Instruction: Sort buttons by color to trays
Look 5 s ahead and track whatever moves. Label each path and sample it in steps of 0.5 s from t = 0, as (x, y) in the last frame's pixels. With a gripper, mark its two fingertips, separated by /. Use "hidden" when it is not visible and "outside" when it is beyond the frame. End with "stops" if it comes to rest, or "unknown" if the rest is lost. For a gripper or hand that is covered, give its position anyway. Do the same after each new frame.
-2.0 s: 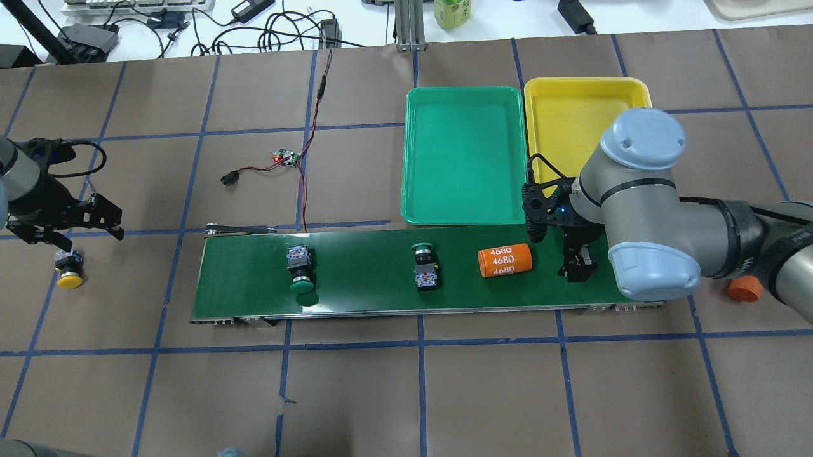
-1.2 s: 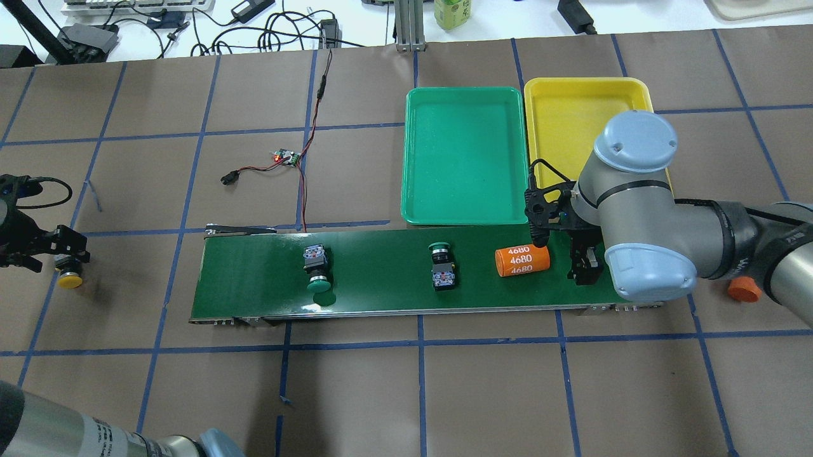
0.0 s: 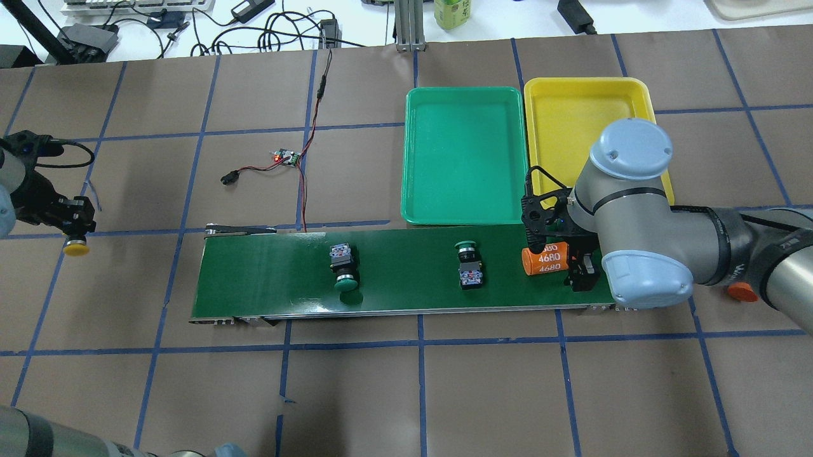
yellow push button: (76, 235) (176, 219) (238, 246) (278, 272) (289, 271) (299, 270) (310, 269) (319, 269) (330, 269) (340, 269) (350, 268)
green push button: (343, 268) (353, 268) (364, 267) (373, 267) (385, 267) (396, 265) (406, 265) (417, 265) (428, 264) (438, 264) (448, 264)
green push button: (469, 265) (479, 264) (490, 264) (500, 264) (511, 263) (522, 263) (533, 263) (544, 263) (555, 261) (566, 261) (574, 261)
orange cylinder with white print: (549, 258) (559, 258) (569, 254) (579, 249) (589, 249) (599, 246) (610, 246) (620, 246) (631, 245) (639, 245) hidden
robot's left gripper: (72, 231)/(93, 230) (168, 208)/(190, 209) (265, 239)/(287, 239) (271, 262)/(294, 263) (250, 240)/(296, 242) (212, 201)/(268, 203) (178, 178)/(240, 181) stops
robot's right gripper: (568, 281)/(559, 235) (568, 280)/(559, 235) (568, 276)/(560, 230) (569, 256)/(562, 209) (571, 248)/(564, 200) (564, 248)/(572, 202) (554, 243)/(587, 209) (548, 240)/(592, 219) (545, 245)/(592, 230) (544, 246)/(591, 235) (555, 260)/(580, 255)

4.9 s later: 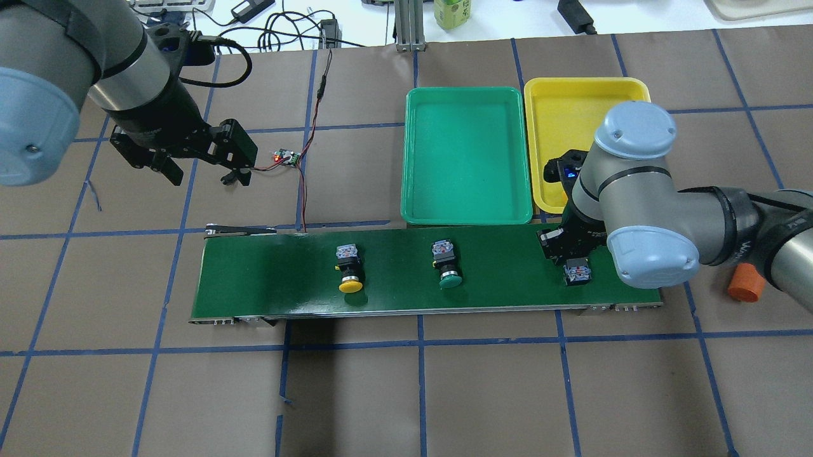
yellow push button: (348, 268) (359, 268) (369, 268) (379, 267) (389, 267) (399, 266) (409, 266) (419, 265) (432, 265) (442, 264) (452, 264)
green push button: (446, 264) (457, 264) (467, 263) (476, 263) (487, 262) (497, 261) (508, 260) (519, 260) (531, 260) (541, 260) (542, 258)
green push button: (574, 261) (567, 247) (542, 185) (506, 155) (491, 154) stops
robot's right gripper: (552, 259)/(584, 252) (557, 247)/(574, 245) (546, 183)/(563, 181) (493, 141)/(508, 139) (480, 138)/(514, 134) (493, 133)/(541, 127) (520, 163)/(573, 155) (523, 233)/(576, 225) (519, 258)/(569, 250) (516, 254)/(563, 246) (527, 252)/(549, 249)

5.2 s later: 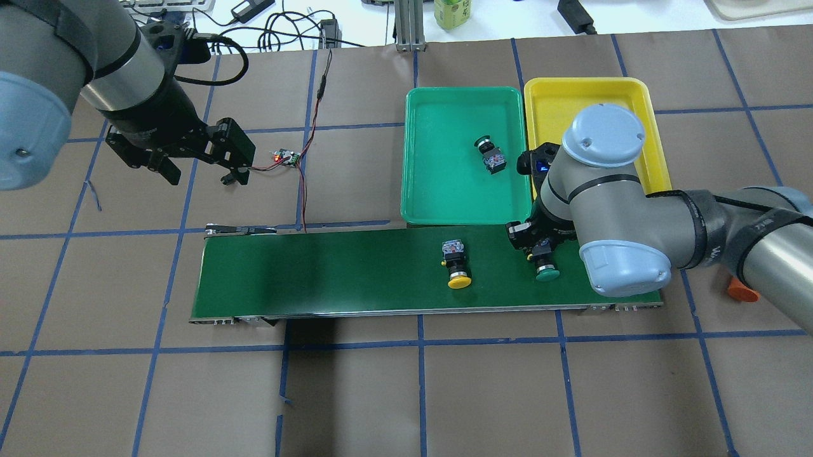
yellow push button: (456, 264) (467, 264) (479, 263) (490, 262) (501, 262) (511, 261) (523, 261) (534, 261) (543, 263) (554, 232) (566, 195)
green push button: (542, 258) (521, 204) (482, 165) (468, 160) (455, 155) stops
robot's right gripper: (526, 248)/(547, 245) (508, 186)/(528, 185) (475, 148)/(496, 147) (463, 142)/(505, 140) (486, 162)/(533, 157) (509, 199)/(560, 193) (515, 243)/(566, 236) (516, 256)/(566, 249) (526, 260)/(554, 257) (525, 242)/(547, 239) (533, 186)/(553, 182)

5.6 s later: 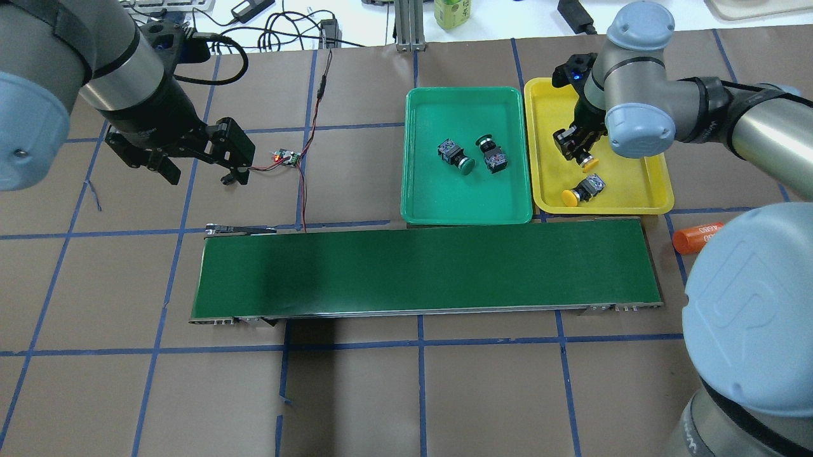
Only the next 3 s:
robot's right gripper: (569, 155)/(585, 148) (575, 153)/(592, 144) (567, 149)/(606, 130) (554, 143)/(604, 126) (552, 148)/(616, 135) (545, 155)/(614, 151) (543, 154)/(613, 153)

